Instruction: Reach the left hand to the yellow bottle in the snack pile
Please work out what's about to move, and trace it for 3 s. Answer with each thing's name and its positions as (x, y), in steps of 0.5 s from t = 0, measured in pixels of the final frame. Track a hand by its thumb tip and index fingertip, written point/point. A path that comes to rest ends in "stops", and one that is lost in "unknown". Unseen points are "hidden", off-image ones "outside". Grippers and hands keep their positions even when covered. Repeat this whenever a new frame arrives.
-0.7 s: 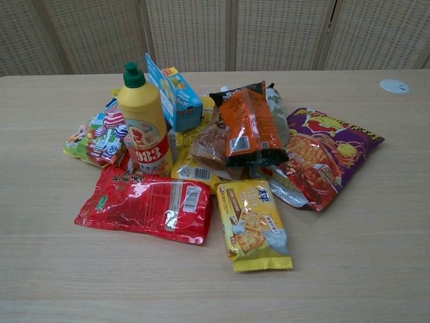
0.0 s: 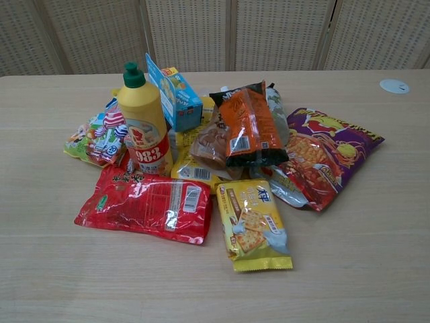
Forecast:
yellow bottle with green cap: (145, 125) (145, 125) (145, 125) (146, 126) (147, 124) (135, 110) (125, 31)
left robot hand: outside (54, 115)/(63, 51) (116, 119)/(114, 62) (158, 125)/(152, 68) (155, 144)/(158, 79) (141, 124)/(123, 56) (116, 23)/(101, 0)

